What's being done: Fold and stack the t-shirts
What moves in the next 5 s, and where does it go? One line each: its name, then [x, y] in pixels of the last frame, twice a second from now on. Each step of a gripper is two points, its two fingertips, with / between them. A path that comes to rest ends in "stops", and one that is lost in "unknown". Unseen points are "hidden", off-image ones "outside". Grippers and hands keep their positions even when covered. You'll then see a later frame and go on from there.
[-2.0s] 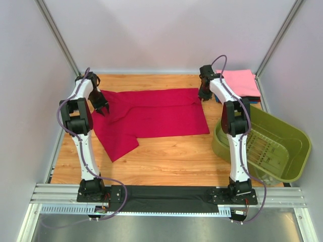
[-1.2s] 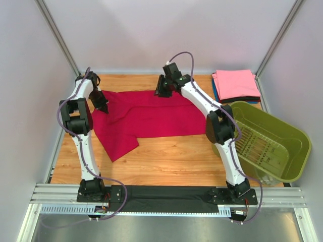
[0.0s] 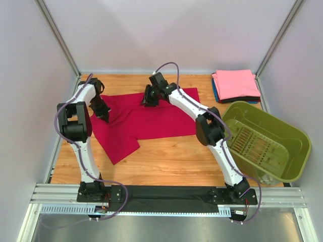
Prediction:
robot's left gripper: [108, 123]/[108, 123] [105, 121]/[107, 120] [108, 103]/[112, 102] [106, 110]/[110, 108] [105, 109]/[109, 107] [106, 108]/[110, 106] [106, 108]/[111, 105] [105, 108]/[110, 106] [103, 104]/[109, 102] [120, 114]/[125, 114] [121, 114]/[126, 115]
robot's right gripper: [142, 104]/[145, 105] [178, 100]/[181, 101] [197, 97]/[200, 98] [199, 100]/[201, 101] [202, 99]/[202, 99] [203, 97]/[204, 97] [200, 99]/[200, 99] [202, 102]/[202, 102] [197, 96]/[199, 96] [191, 87]/[193, 88] [191, 91]/[193, 92]

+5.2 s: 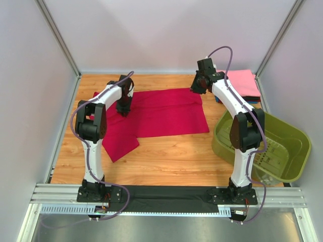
robot's left gripper: [124, 116]/[126, 116] [125, 116]/[125, 116] [128, 111]/[128, 111] [120, 122]/[126, 122] [109, 118]/[114, 116] [114, 121]/[117, 119] [115, 123]/[118, 122] stops
robot's right gripper: [191, 90]/[193, 91] [192, 91]/[194, 92] [192, 93]/[194, 93] [185, 95]/[187, 96] [152, 102]/[155, 102] [152, 103]/[154, 103] [154, 105]/[156, 105] [156, 105]/[158, 106] [157, 106]/[159, 106] [159, 107]/[161, 107] [162, 106]/[164, 106]

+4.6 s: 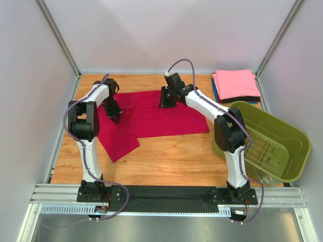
robot's left gripper: [118, 123]/[118, 123] [117, 124]/[117, 124] [114, 125]/[114, 125] [114, 127]/[114, 127] [113, 129]/[115, 129] [108, 138]/[113, 136] [116, 157]/[120, 152] [113, 161]/[116, 156] [113, 163]/[115, 160] [109, 146]/[109, 146] [108, 126]/[108, 126]
robot's right gripper: [160, 107]/[162, 107] [162, 105]/[165, 106] [163, 105]/[165, 105] [163, 105]/[165, 105] [163, 105]/[165, 105] [165, 108]/[168, 108] [166, 108]/[168, 108] [167, 107]/[169, 107] [170, 107]/[172, 107] [181, 108]/[184, 109] [200, 115]/[204, 116]

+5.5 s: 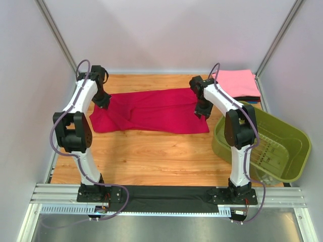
crimson t-shirt: [151, 111] [151, 111] [151, 111] [145, 111] [143, 111] [143, 111] [143, 111] [143, 111] [143, 111] [143, 110] [143, 108]
robot's left gripper: [106, 109]/[106, 109] [103, 109]/[103, 109] [105, 117]/[105, 117] [95, 117]/[95, 117] [91, 111]/[91, 111] [93, 112]/[93, 112] [94, 115]/[94, 115] [95, 114]/[95, 114] [96, 114]/[96, 114] [94, 111]/[94, 111] [92, 106]/[92, 106]
robot's right gripper: [202, 119]/[206, 120] [195, 121]/[200, 121] [190, 126]/[195, 125] [184, 129]/[189, 127] [184, 137]/[189, 135] [188, 136]/[191, 134] [190, 137]/[193, 135] [189, 139]/[191, 137] [193, 138]/[193, 138] [196, 130]/[196, 130] [198, 118]/[198, 118]

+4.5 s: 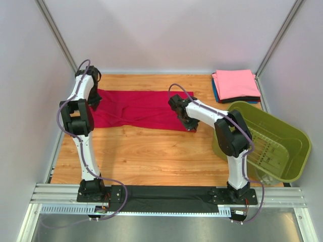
robot's left gripper: [94, 110]/[94, 110] [92, 105]/[92, 105] [91, 105]/[91, 105] [92, 104]/[92, 104] [94, 104]/[94, 104] [93, 102]/[93, 102] [94, 102]/[94, 102] [92, 100]/[92, 100] [93, 100]/[94, 100] [88, 104]/[93, 101] [93, 119]/[97, 117]
robot's right gripper: [196, 129]/[196, 129] [197, 117]/[197, 117] [197, 115]/[197, 115] [197, 114]/[197, 114] [197, 116]/[197, 116] [197, 111]/[197, 111] [199, 111]/[199, 111] [198, 111]/[198, 111] [197, 109]/[197, 109] [193, 110]/[194, 109] [187, 116]/[188, 115]

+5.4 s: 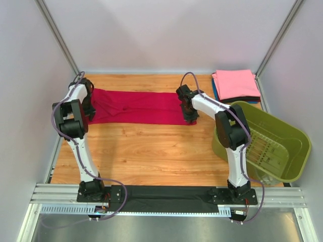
robot's left gripper: [85, 123]/[89, 121] [86, 117]/[91, 115] [111, 115]/[115, 111] [110, 117]/[114, 113] [104, 116]/[109, 112] [98, 122]/[103, 119] [94, 122]/[99, 120] stops
robot's right gripper: [190, 123]/[191, 123] [187, 131]/[189, 131] [185, 118]/[188, 117] [198, 126]/[199, 125] [196, 126]/[198, 126] [195, 126]/[196, 126] [194, 122]/[197, 122] [191, 122]/[193, 122] [192, 124]/[192, 124] [193, 123]/[193, 123] [192, 119]/[192, 119]

